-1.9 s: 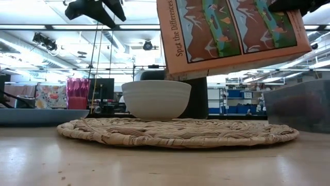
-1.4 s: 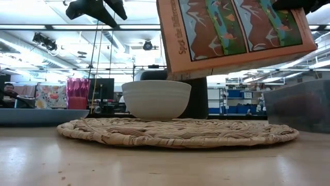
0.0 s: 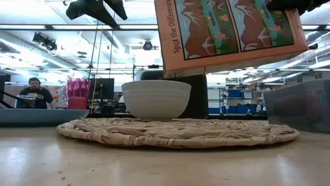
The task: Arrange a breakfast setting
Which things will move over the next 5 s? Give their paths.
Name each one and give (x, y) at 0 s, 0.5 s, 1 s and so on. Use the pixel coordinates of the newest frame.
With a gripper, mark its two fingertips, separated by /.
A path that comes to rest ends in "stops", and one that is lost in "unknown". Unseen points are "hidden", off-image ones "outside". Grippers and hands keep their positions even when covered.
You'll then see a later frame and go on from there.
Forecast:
orange cereal box: (228, 20) (227, 20) (224, 20) (220, 20) (220, 20) (225, 19) (226, 19) (226, 19) (225, 20) (225, 18) (224, 17)
robot's left gripper: (118, 28)/(126, 19) (118, 28)/(126, 19) (118, 27)/(127, 19) (118, 27)/(127, 19) (118, 27)/(127, 19) (119, 27)/(127, 18) (119, 26)/(128, 17) (127, 20)/(136, 10) (141, 28)/(149, 17) (160, 19)/(166, 10) outside
robot's right gripper: (265, 8)/(252, 22) (262, 8)/(251, 22) (260, 10)/(249, 23) (256, 10)/(246, 23) (256, 11)/(245, 24) (262, 10)/(251, 24) (263, 8)/(253, 21) (263, 9)/(253, 21) (260, 6)/(251, 18) stops

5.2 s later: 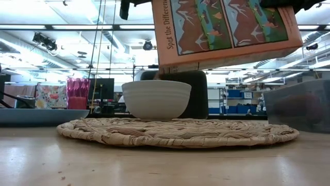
orange cereal box: (224, 17) (225, 16) (223, 17) (215, 19) (207, 23) (201, 25) (193, 34) (184, 41) (192, 40) (194, 38) (196, 36)
robot's right gripper: (258, 6)/(249, 19) (260, 13)/(251, 26) (265, 19)/(253, 33) (270, 21)/(255, 38) (270, 19)/(255, 36) (270, 16)/(255, 33) (277, 17)/(262, 33) (265, 5)/(251, 22) (238, 10)/(225, 29) (230, 19)/(216, 38) (223, 24)/(213, 38)

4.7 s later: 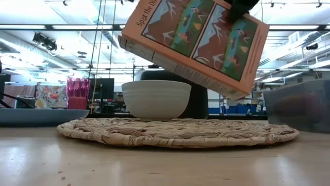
orange cereal box: (195, 37) (196, 35) (200, 30) (228, 24) (232, 15) (235, 6) (239, 20) (241, 40) (241, 59) (241, 73) (238, 76)
robot's right gripper: (225, 21)/(213, 39) (221, 26)/(215, 35) (225, 24)/(220, 30) (244, 21)/(241, 25) (248, 30)/(249, 33) (242, 4)/(244, 8) (243, 16)/(246, 19) (246, 52)/(250, 53) (247, 68)/(251, 68) (245, 80)/(249, 81) (242, 85)/(247, 85)

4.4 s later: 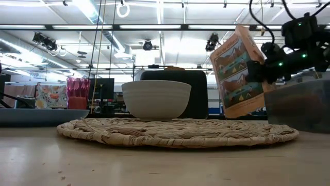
orange cereal box: (241, 73) (238, 76) stops
robot's left gripper: outside outside outside outside outside outside outside outside outside (62, 47)/(64, 41) (80, 74)/(85, 69)
robot's right gripper: (245, 79)/(250, 79) (243, 85)/(247, 85) (239, 84)/(245, 84) (236, 87)/(245, 88) (232, 83)/(245, 85) (240, 75)/(253, 79) (245, 57)/(257, 63) (250, 32)/(261, 40) outside/(247, 0) outside outside

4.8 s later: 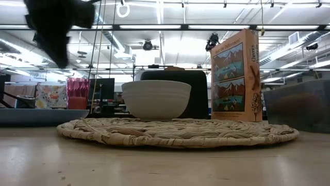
white bowl: (156, 99) (156, 99) (156, 99) (156, 99) (156, 99) (156, 99) (157, 99) (158, 99) (180, 90) (191, 97) (194, 98)
robot's left gripper: (66, 71)/(67, 66) (96, 69)/(104, 62) (85, 29)/(90, 21) (85, 17)/(87, 9) (86, 14)/(88, 5) (86, 13)/(89, 5) (86, 13)/(89, 5) (86, 13)/(88, 4) (84, 10)/(86, 1) stops
robot's right gripper: outside outside (187, 11)/(207, 25) (177, 80)/(195, 83) (184, 91)/(197, 92) (182, 92)/(189, 93) (187, 100)/(194, 101) (188, 99)/(188, 99) (208, 84)/(208, 84) (214, 95)/(215, 95) (211, 89)/(220, 90)

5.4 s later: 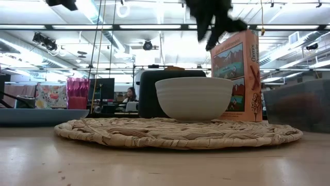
blue plate: (30, 117) (30, 117) (31, 115) (31, 114) (31, 110) (35, 84) (54, 72) (87, 94) (101, 104) (98, 107) (98, 107)
robot's left gripper: (76, 11)/(75, 2) (36, 68)/(30, 64) (39, 112)/(35, 114) (33, 123)/(30, 126) (29, 119)/(28, 120) (7, 72)/(5, 71) outside (30, 104)/(26, 105) (45, 107)/(31, 111) (39, 82)/(13, 86) outside
robot's right gripper: (199, 42)/(208, 47) outside outside outside outside outside outside outside outside outside outside

